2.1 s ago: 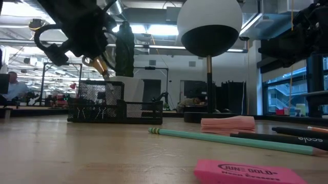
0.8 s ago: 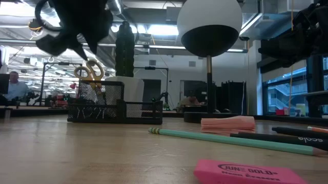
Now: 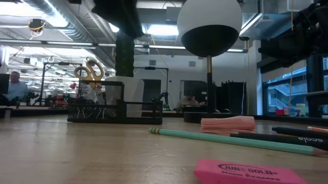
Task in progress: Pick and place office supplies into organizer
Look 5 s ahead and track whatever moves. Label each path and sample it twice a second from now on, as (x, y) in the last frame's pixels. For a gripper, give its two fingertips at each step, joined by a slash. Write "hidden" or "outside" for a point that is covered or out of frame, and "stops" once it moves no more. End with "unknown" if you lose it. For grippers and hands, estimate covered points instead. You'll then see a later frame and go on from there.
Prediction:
mint green pencil: (238, 141) (238, 141) (238, 141) (237, 141) (234, 138) (225, 137) (211, 137) (185, 135) (166, 133) (159, 133) (151, 133)
robot's left gripper: (142, 37)/(137, 38) (167, 88)/(161, 92) (168, 114)/(164, 117) (156, 133)/(151, 136) (150, 143)/(149, 143) (144, 139)/(144, 139) (130, 133)/(130, 133) (109, 134)/(106, 135) (79, 134)/(76, 134) (80, 134)/(72, 136) (77, 135)/(68, 137)

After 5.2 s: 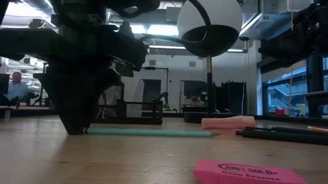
mint green pencil: (148, 133) (148, 133) (148, 133) (148, 133) (147, 132) (144, 131) (142, 130) (144, 109) (147, 64) (134, 54) (116, 54)
robot's left gripper: (76, 135)/(67, 138) (76, 142)/(68, 146) (92, 137)/(88, 138) (87, 135)/(84, 136) (91, 142)/(89, 144) (87, 146)/(85, 148) (89, 142)/(89, 143) (92, 125)/(92, 125) (104, 58)/(103, 58) (99, 49)/(98, 49) (85, 32)/(85, 32)

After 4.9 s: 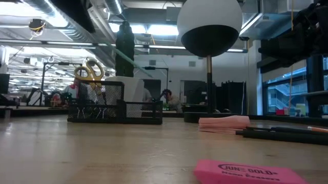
gold-handled scissors: (96, 83) (96, 83) (96, 83) (96, 83) (93, 83) (89, 83) stops
mint green pencil: (121, 54) (102, 53) (96, 53) (94, 62) (96, 75) (98, 84) (95, 85) stops
robot's left gripper: (92, 32)/(92, 32) (78, 31)/(78, 30) (73, 31)/(73, 31) (81, 41)/(80, 41) (85, 56)/(85, 56) (90, 61)/(88, 61) (89, 55)/(88, 55) (122, 4)/outside outside (245, 31)/(252, 16) (289, 60)/outside

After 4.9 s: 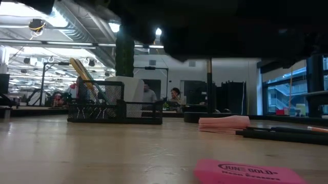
pink eraser: (249, 175) (249, 175) hidden hidden hidden (169, 47) (138, 15) (108, 53) (96, 88) (96, 97) (96, 106)
robot's left gripper: (291, 47)/outside (277, 149)/(319, 175) outside outside (253, 154)/(259, 163) (182, 35)/(183, 33) (146, 5)/(147, 2) (116, 57)/(117, 55) (108, 90)/(108, 89) (107, 90)/(107, 91) (107, 90)/(106, 92)

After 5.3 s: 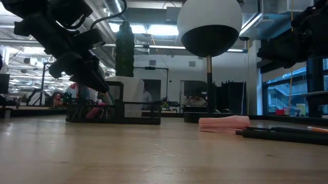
robot's left gripper: (108, 90)/(106, 91) (129, 59)/(129, 59) (130, 54)/(129, 52) (130, 53)/(129, 51) (130, 53)/(129, 51) (124, 65)/(122, 64) stops
robot's right gripper: (257, 51)/(255, 54) (256, 49)/(255, 52) (256, 49)/(255, 51) (250, 40)/(248, 43) (248, 65)/(249, 68) (254, 87)/(257, 92) (254, 75)/(254, 82) (253, 76)/(254, 82) (249, 62)/(247, 79) (260, 106)/(260, 114) (259, 129)/(257, 132)

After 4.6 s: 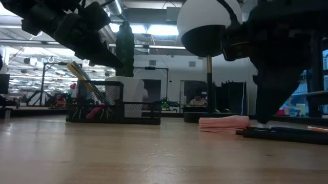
black pen: (288, 137) (288, 137) (288, 137) (286, 136) (283, 135) (247, 107) (188, 60) (129, 12) (110, 33) (106, 57) (105, 73)
robot's left gripper: (123, 66)/(122, 65) (123, 66)/(122, 65) (123, 66)/(122, 65) (123, 66)/(122, 65) (123, 67)/(122, 65) (123, 66)/(122, 65) (119, 19)/(117, 16) outside outside outside outside
robot's right gripper: (260, 110)/(260, 117) (257, 132)/(256, 135) (261, 136)/(260, 136) (260, 137)/(260, 137) (253, 130)/(252, 130) (246, 124)/(246, 124) (170, 55)/(170, 56) outside (108, 13)/(108, 13) (90, 41)/(90, 41) (95, 68)/(96, 68)

